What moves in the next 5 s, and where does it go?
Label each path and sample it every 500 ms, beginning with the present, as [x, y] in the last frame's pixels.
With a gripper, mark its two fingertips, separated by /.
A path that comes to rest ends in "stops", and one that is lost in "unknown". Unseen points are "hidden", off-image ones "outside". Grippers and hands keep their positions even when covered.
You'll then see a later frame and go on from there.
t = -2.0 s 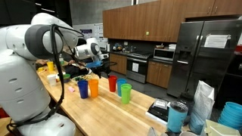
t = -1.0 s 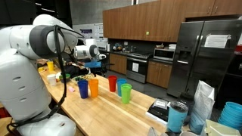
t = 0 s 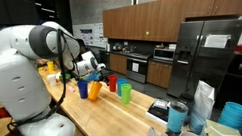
orange plastic cup: [95, 91] [103, 95] [110, 99] [116, 99] [116, 99] [113, 99] [109, 100] [106, 100] stops
gripper: [108, 86]/[101, 86] [108, 85]/[101, 86] [107, 85]/[100, 85] [104, 83]/[97, 83] [101, 85]/[94, 83] [101, 85]/[93, 83] [101, 82]/[93, 81] [96, 81]/[88, 78] stops

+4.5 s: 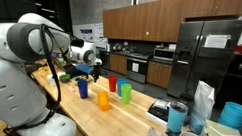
orange plastic cup: [103, 100] [104, 100] [105, 100] [107, 100] [109, 100] [112, 100] [114, 99] [115, 99] [115, 99] [114, 99] [112, 99]
gripper: [95, 82]/[88, 79] [95, 83]/[88, 80] [96, 82]/[88, 79] [96, 83]/[89, 79] [97, 82]/[90, 79] [97, 82]/[90, 78] [97, 82]/[90, 79] [100, 81]/[93, 76] [102, 81]/[96, 75] [102, 84]/[97, 77] [100, 87]/[97, 80]

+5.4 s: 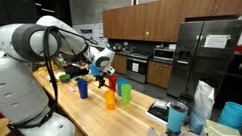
gripper: [99, 88]/[96, 81] [99, 88]/[97, 82] [98, 89]/[96, 83] [99, 91]/[97, 85] [101, 92]/[98, 87] [100, 93]/[98, 88] [100, 94]/[98, 88] [100, 94]/[97, 89] [100, 95]/[98, 89] [102, 98]/[102, 92] [102, 99]/[102, 92]

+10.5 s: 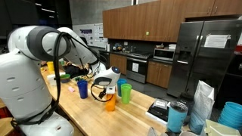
orange plastic cup: [111, 101] [112, 103] [113, 104] [115, 106] [117, 108] [120, 109] [122, 110] [122, 110] [117, 108] [110, 108] [104, 108]
gripper: [101, 98]/[108, 93] [101, 98]/[108, 93] [104, 100]/[112, 96] [105, 102]/[115, 99] [108, 102]/[117, 99] [113, 104]/[122, 99] [113, 104]/[122, 99] [113, 99]/[122, 94] [106, 91]/[115, 86] [102, 85]/[110, 79] [102, 86]/[110, 80]

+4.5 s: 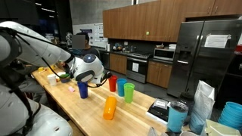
orange plastic cup: [110, 108] [104, 108] [98, 108] [87, 109] [71, 114] hidden hidden hidden hidden hidden hidden
gripper: [102, 85]/[110, 79] [102, 86]/[110, 80] [101, 87]/[110, 82] [101, 92]/[111, 89] stops

